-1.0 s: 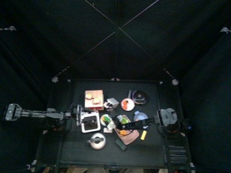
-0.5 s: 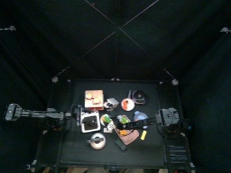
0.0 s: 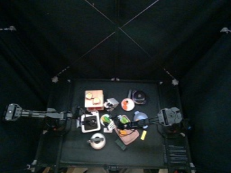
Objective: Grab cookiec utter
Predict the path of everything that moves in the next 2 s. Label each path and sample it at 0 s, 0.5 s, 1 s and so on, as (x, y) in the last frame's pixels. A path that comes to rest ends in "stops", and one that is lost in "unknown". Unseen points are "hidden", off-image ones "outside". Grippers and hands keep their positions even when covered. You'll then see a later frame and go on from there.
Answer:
white slotted spatula: (111, 125) (115, 125) (116, 124) stops
robot's right gripper: (108, 121) (111, 120) (113, 120) stops

